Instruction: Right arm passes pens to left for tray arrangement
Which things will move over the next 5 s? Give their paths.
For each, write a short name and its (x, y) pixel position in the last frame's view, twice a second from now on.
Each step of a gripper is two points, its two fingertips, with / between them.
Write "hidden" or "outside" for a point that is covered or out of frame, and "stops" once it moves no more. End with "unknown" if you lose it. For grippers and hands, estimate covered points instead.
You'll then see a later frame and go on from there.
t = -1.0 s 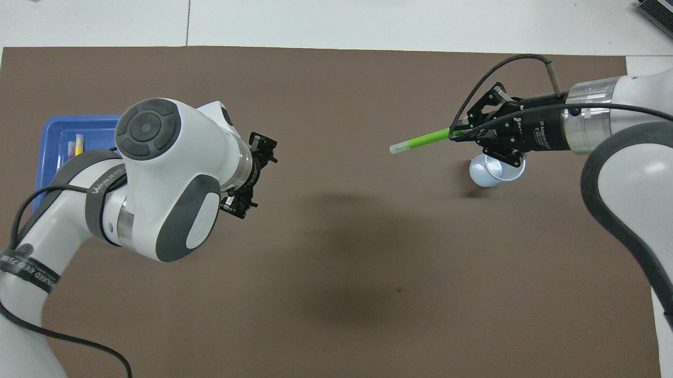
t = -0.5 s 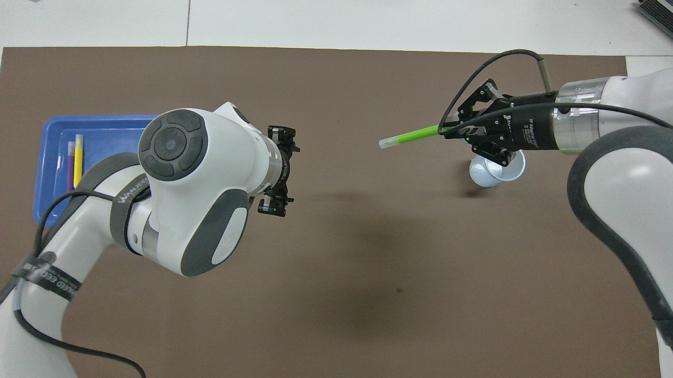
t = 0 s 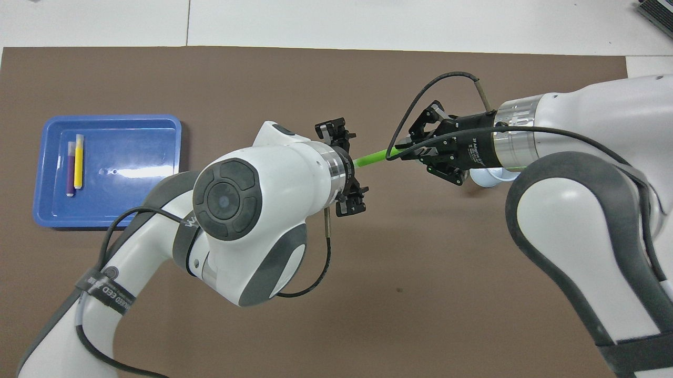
green pen: (374, 158) (363, 163) (363, 162) (363, 162) (363, 162) (365, 163) (320, 162) (255, 157) (159, 154) (96, 158) (89, 161)
robot's left gripper: (351, 137)/(363, 185) (375, 144)/(388, 189) (375, 145)/(385, 179) (374, 152)/(377, 161) (375, 151)/(377, 161) (374, 157)/(375, 166) (324, 159)/(322, 169) (246, 150)/(241, 158) (153, 154)/(145, 159) (101, 168)/(92, 169) (108, 169)/(100, 169)
robot's right gripper: (403, 154)/(399, 146) (397, 158)/(392, 150) (398, 158)/(393, 149) (397, 159)/(392, 150) (398, 159)/(393, 150) (416, 169)/(396, 132) (507, 168)/(470, 143) (592, 179)/(546, 164) (622, 187)/(571, 177) (622, 212)/(568, 205) (643, 209)/(588, 202)

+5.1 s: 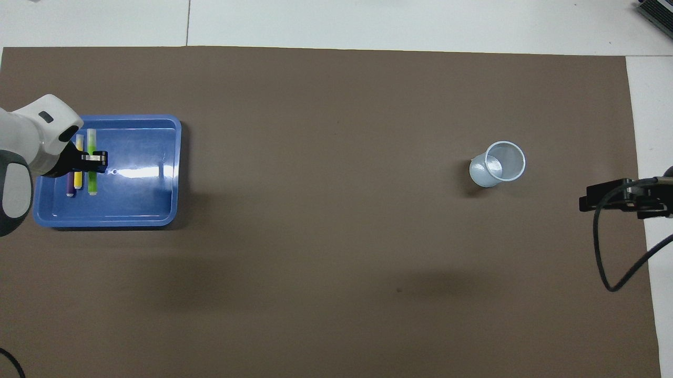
green pen: (91, 162) (146, 174) (153, 177) stops
robot's left gripper: (117, 170)/(110, 171) (157, 179)/(150, 180) (161, 179)/(140, 182) (162, 177)/(124, 183) (133, 169)/(89, 177) (114, 177)/(63, 186) (114, 185)/(57, 194) (108, 190)/(47, 200) (119, 181)/(61, 190) stops
robot's right gripper: (645, 208)/(590, 202) (644, 207)/(589, 201) (642, 206)/(586, 201) (641, 206)/(585, 201) (641, 206)/(585, 201) (641, 206)/(585, 201) (644, 207)/(588, 201) (649, 220)/(591, 215) stops

